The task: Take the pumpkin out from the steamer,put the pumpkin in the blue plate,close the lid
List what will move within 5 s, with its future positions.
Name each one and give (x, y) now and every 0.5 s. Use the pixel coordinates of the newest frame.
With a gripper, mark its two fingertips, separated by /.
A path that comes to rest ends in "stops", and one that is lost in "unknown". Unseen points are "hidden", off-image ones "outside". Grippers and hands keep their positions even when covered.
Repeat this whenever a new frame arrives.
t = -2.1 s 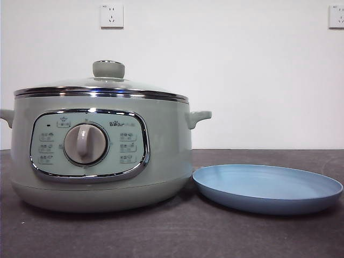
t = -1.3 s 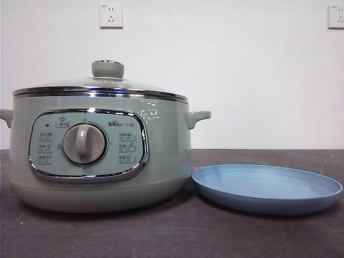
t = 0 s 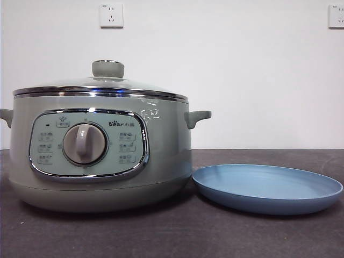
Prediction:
glass steamer lid: (102, 85) (102, 85) (102, 85) (102, 85) (102, 85) (102, 79) (92, 45) (56, 8) hidden hidden hidden
left gripper: outside (58, 13)/(84, 1) (88, 50)/(126, 30) (92, 76)/(129, 67) (95, 74)/(125, 68) (96, 67)/(122, 63) (95, 38)/(120, 34) outside outside outside outside
right gripper: outside outside outside outside outside outside outside (210, 8)/(239, 35) (103, 42)/(151, 71) (76, 135)/(123, 141) (137, 122)/(179, 119)

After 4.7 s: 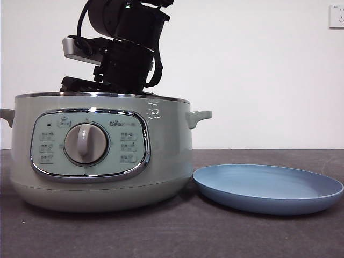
glass steamer lid: hidden hidden hidden hidden hidden hidden (83, 35) (101, 77) (103, 83) stops
orange pumpkin: hidden hidden (270, 83) (263, 152) (264, 166) (266, 175) stops
left gripper: outside outside outside outside outside outside outside (101, 60)/(126, 59) (100, 69)/(126, 67) (98, 72)/(129, 67) outside
right gripper: (82, 146)/(119, 148) (172, 107)/(217, 101) (238, 94)/(288, 82) (231, 160)/(281, 148) (230, 167)/(281, 158) (233, 132)/(284, 130) (250, 46)/(301, 54) (268, 24)/(320, 33) (268, 25)/(320, 34) (269, 26)/(321, 35) (290, 10)/(320, 15)

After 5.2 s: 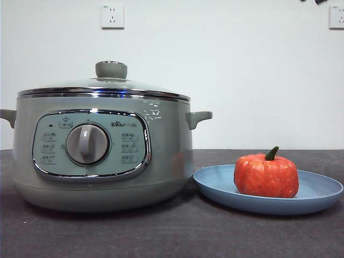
right gripper: (303, 1)/(318, 3) (319, 9)/(324, 12) (326, 13)/(328, 17) (327, 15)/(329, 19) (328, 18)/(330, 22) (329, 22)/(331, 26) (331, 28)/(334, 33) (333, 33)/(336, 38) (334, 36)/(338, 41) outside outside

